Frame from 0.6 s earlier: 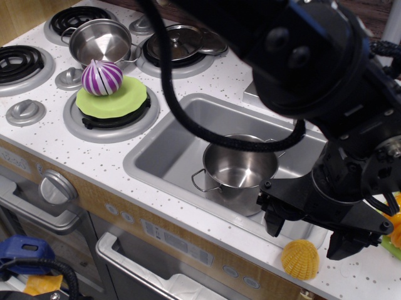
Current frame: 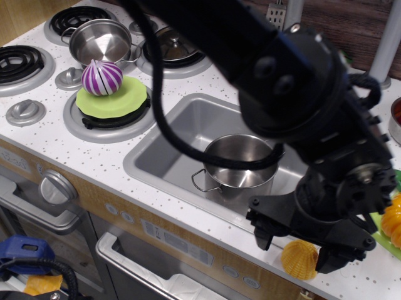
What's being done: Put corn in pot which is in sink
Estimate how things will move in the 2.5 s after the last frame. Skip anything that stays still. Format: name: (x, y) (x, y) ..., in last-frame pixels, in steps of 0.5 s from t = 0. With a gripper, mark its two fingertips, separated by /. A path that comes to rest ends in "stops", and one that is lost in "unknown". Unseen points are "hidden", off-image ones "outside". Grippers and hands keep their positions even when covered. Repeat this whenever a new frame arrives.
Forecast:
yellow toy corn: (300, 259) (288, 253) (278, 226) (266, 197) (250, 167) (241, 156)
black robot gripper: (264, 248)/(321, 271) (256, 250)/(308, 272) (252, 224)/(296, 245) (247, 194)/(282, 216) (237, 161)/(263, 185) (227, 152)/(253, 174)

